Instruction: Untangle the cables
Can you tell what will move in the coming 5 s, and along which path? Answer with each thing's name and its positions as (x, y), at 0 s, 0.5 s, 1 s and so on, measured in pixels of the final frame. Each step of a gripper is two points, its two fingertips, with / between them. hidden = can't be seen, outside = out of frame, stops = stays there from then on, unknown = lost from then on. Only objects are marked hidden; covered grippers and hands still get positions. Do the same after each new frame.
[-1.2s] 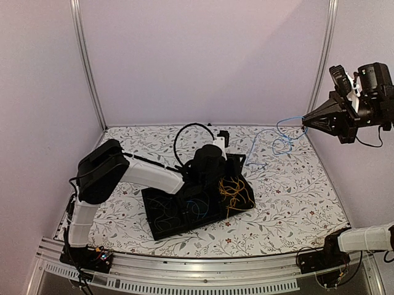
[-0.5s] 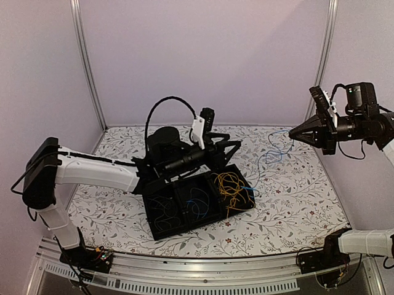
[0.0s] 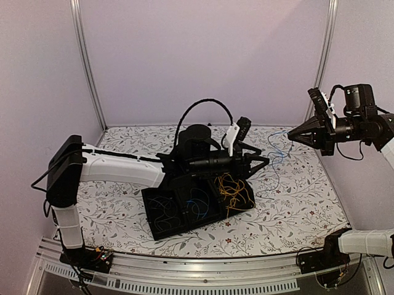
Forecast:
blue cable: (278, 157) (275, 159) (270, 163) (261, 168) (253, 157) (248, 148) (247, 142) (248, 141) (242, 138) (207, 142) (187, 148)
robot's left gripper: (261, 153)/(268, 162) (271, 152)/(277, 158) (272, 155)/(272, 155) (256, 117)/(256, 117) (243, 98)/(243, 98) (238, 81)/(238, 81) (238, 76)/(238, 76) (238, 73)/(238, 73) (228, 74)/(228, 74) (140, 50)/(140, 50) (158, 101)/(158, 101)
robot's right gripper: (289, 136)/(289, 136) (288, 137)/(288, 137) (286, 140)/(285, 137) (277, 169)/(278, 159) (269, 193)/(267, 181) (258, 216)/(254, 197) (249, 213)/(245, 196) (245, 205)/(243, 192) (250, 200)/(250, 200) (264, 204)/(264, 204) (224, 189)/(223, 189)

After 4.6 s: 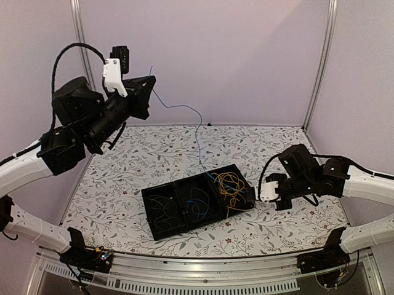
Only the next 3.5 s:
blue cable: (198, 143) (184, 149) (191, 172) (197, 181) (195, 188) (196, 193) (199, 198) (201, 202)
robot's left gripper: (154, 78)/(154, 78) (156, 100)/(156, 100) (170, 121)/(170, 121) (177, 148)/(177, 148) (176, 162)/(176, 162) (162, 166)/(162, 167) (194, 176)/(194, 176) (197, 188)/(198, 189)
robot's right gripper: (257, 199)/(257, 199) (213, 191)/(213, 191) (209, 204)/(208, 195) (256, 203)/(255, 190) (267, 184)/(270, 173) stops

